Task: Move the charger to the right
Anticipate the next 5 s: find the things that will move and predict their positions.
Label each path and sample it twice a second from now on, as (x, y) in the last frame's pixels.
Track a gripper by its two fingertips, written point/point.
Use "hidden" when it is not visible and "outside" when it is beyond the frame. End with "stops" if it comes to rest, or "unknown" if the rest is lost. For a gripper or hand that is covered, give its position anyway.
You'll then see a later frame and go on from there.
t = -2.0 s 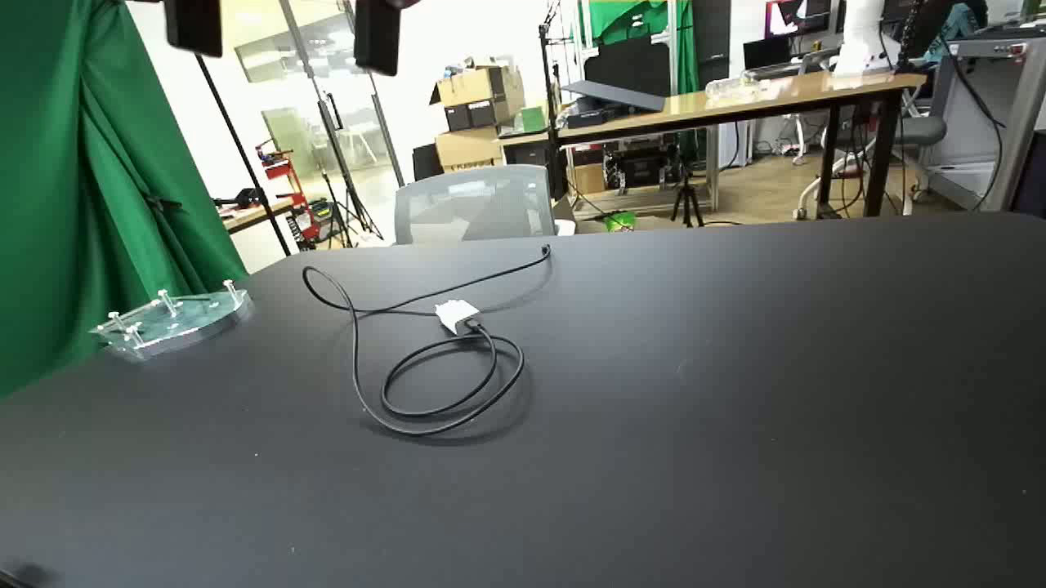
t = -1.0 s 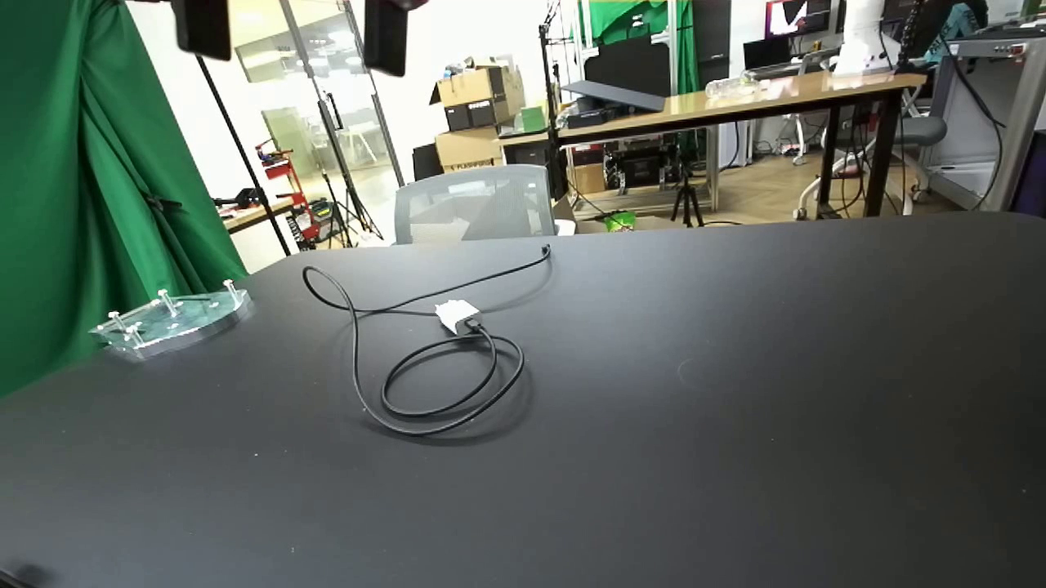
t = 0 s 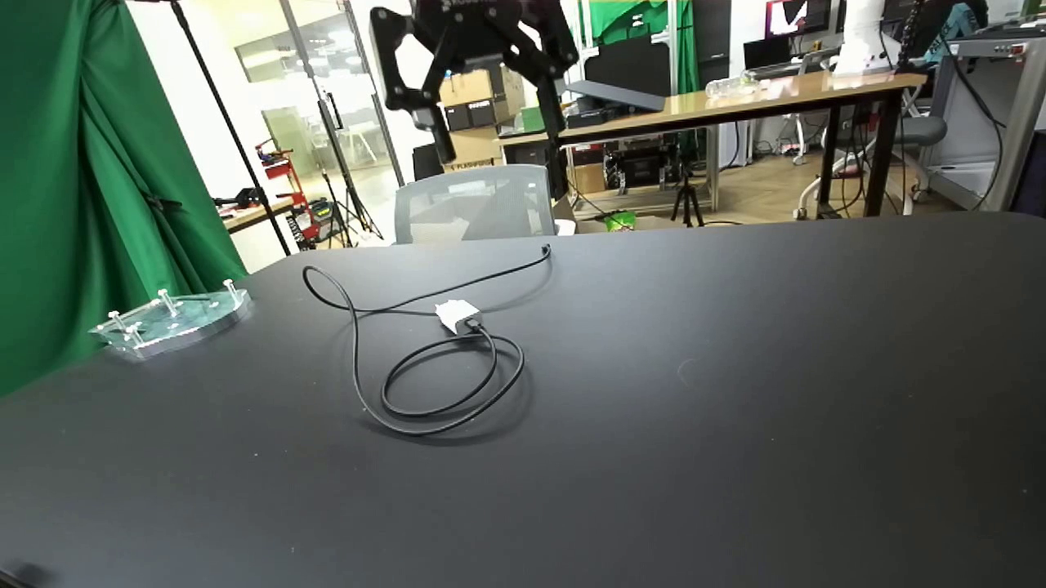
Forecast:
white charger plug: (458, 315) (458, 315) (458, 315) (458, 315) (458, 315) (458, 315) (456, 318) (466, 307) (464, 258) (448, 202) (448, 183)
black charging cable: (422, 348) (422, 348) (422, 348) (422, 348) (422, 348) (422, 348) (421, 350) (420, 349) (408, 327) (391, 290) (380, 284)
gripper: (553, 134)/(457, 160) (546, 170)/(472, 203) (540, 179)/(466, 212) (497, 233)/(431, 263) (506, 268)/(444, 296) (486, 290)/(424, 316) (478, 315)/(436, 331) (482, 318)/(453, 330) (487, 266)/(456, 275) (467, 203)/(435, 208) (478, 186)/(447, 187)

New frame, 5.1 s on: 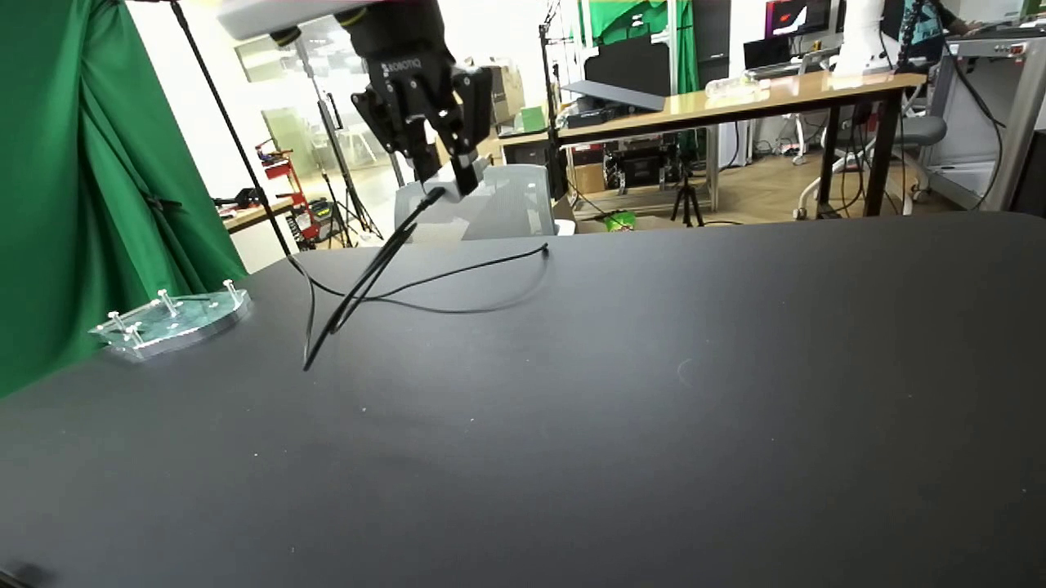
white charger plug: (449, 180) (359, 180) (392, 114) (512, 159) (590, 218) (630, 284) (640, 344) stops
black charging cable: (378, 284) (272, 313) (259, 294) (350, 314) (416, 331) (449, 349) (458, 370) stops
gripper: (468, 190)/(436, 191) (376, 191)/(339, 192) (384, 115)/(351, 124) (539, 179)/(502, 172) (599, 227)/(567, 214) (632, 295)/(602, 277) (654, 315)/(600, 289) (665, 276)/(588, 262) (595, 193)/(532, 194) (509, 229)/(454, 224) (542, 243)/(489, 237)

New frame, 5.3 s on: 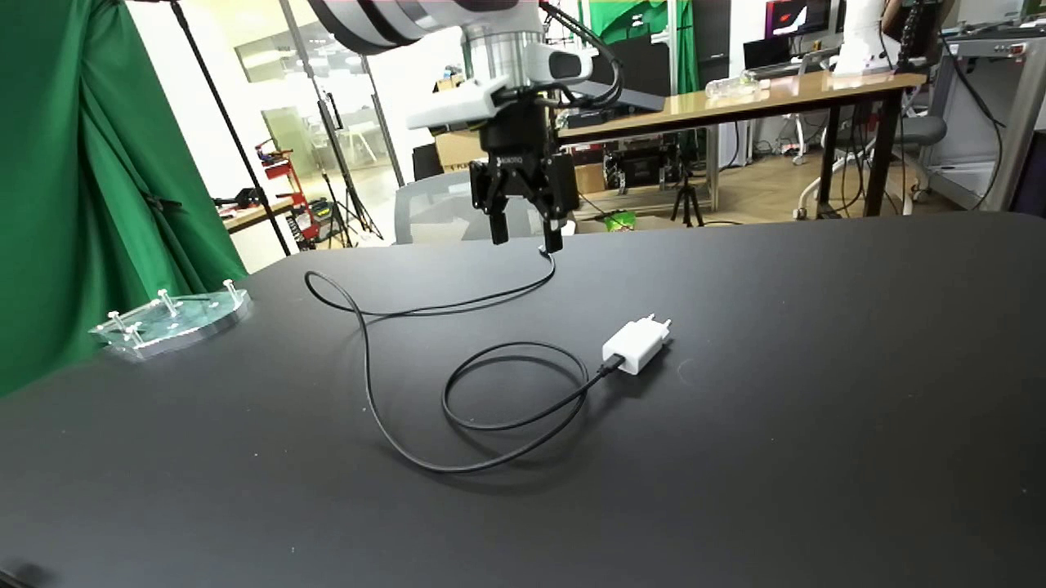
black charging cable: (459, 372) (459, 372) (459, 372) (459, 372) (459, 372) (459, 372) (449, 370) (449, 372) (485, 389) (492, 395) (504, 393)
gripper: (554, 252)/(503, 245) (543, 255)/(500, 248) (536, 277)/(499, 267) (533, 290)/(504, 280) (530, 286)/(519, 282) (528, 285)/(526, 285) (517, 256)/(514, 256) (522, 249)/(520, 247) (580, 312)/(580, 308) (578, 334)/(578, 329) (608, 329)/(609, 324)

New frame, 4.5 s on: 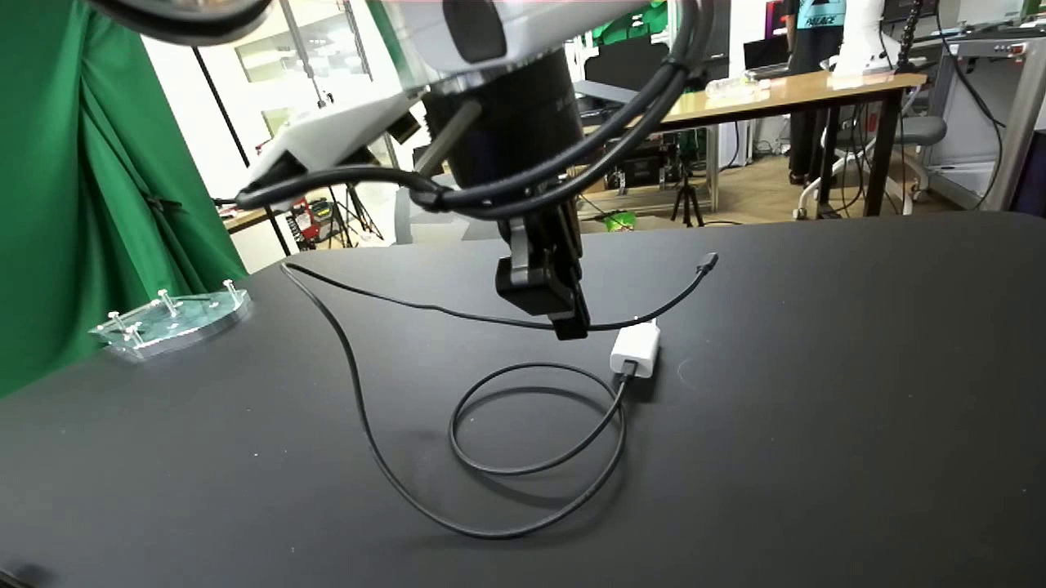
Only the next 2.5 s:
black charging cable: (492, 395) (507, 395) (534, 423) stops
gripper: (575, 332)/(576, 328) (613, 334)/(613, 329) (646, 401)/(646, 396) (651, 418)/(646, 383) (650, 381)/(626, 319) (635, 316)/(588, 274)

